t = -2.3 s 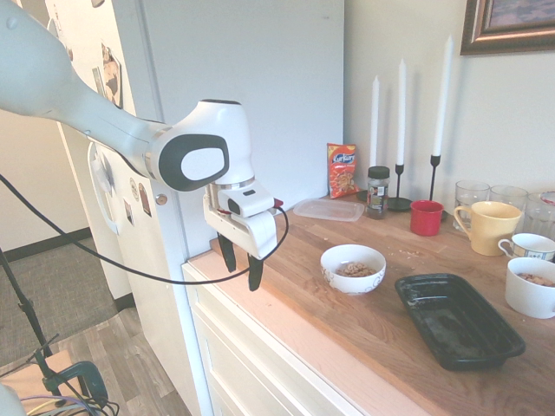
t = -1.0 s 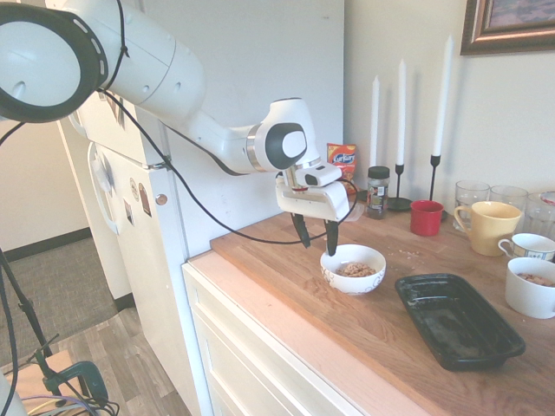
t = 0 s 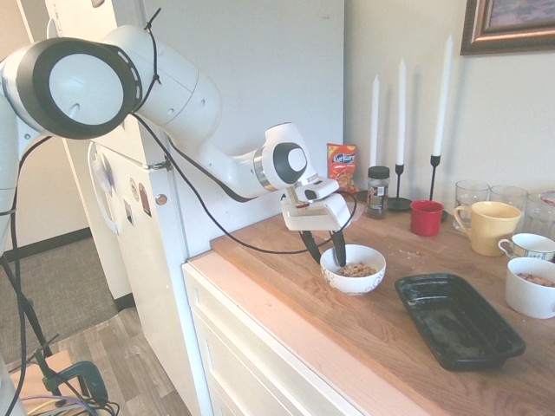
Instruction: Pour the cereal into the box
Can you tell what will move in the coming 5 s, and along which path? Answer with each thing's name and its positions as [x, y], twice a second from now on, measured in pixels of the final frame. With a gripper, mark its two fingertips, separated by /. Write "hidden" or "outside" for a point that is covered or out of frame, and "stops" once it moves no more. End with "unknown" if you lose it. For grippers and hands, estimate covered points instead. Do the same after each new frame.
white patterned bowl: [353, 269] [352, 268] [351, 268] [351, 268] [345, 265] [340, 239] [374, 216] [399, 232] [421, 247] [423, 259] [418, 261]
ring-shaped cereal: [356, 271] [355, 271] [354, 270] [354, 270] [348, 269] [340, 244] [373, 223] [396, 240] [417, 257] [420, 268] [416, 272]
gripper: [337, 260]/[316, 258] [335, 262]/[319, 261] [336, 267]/[328, 267] [332, 268]/[328, 268] [322, 260]/[319, 260] [317, 232]/[315, 232] [348, 207]/[346, 206] [380, 212]/[377, 210] [395, 230]/[393, 228] stops

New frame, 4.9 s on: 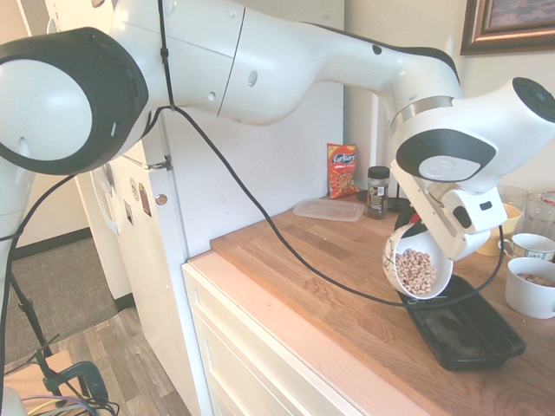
white patterned bowl: [417, 261] [421, 261] [430, 263] [431, 263] [432, 263] [440, 260] [448, 257] [450, 248] [444, 232] [419, 222] [386, 222]
ring-shaped cereal: [415, 271] [421, 273] [437, 289] [440, 302] [443, 314] [444, 318] stops
gripper: [393, 234]/[391, 230] [401, 232]/[400, 228] [412, 231]/[410, 227] [412, 233]/[411, 229] [417, 228]/[416, 224] [421, 236]/[420, 232] [432, 225]/[431, 221] [431, 218]/[430, 214] [424, 197]/[422, 193] [388, 200]/[386, 198] [360, 216]/[357, 215]

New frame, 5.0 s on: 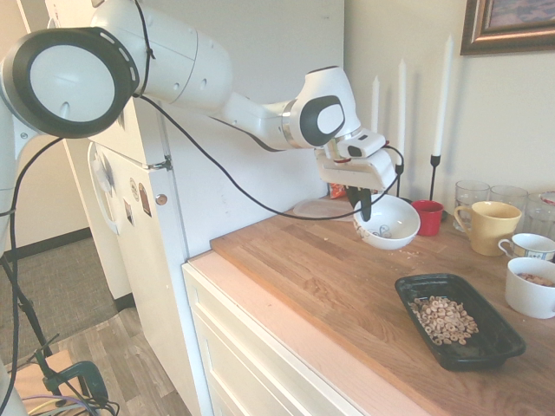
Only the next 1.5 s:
white patterned bowl: [386, 222] [356, 233] [345, 242] [346, 246]
gripper: [360, 216]/[357, 215] [330, 228]/[328, 228] [324, 243]/[322, 243] [325, 240]/[322, 240]

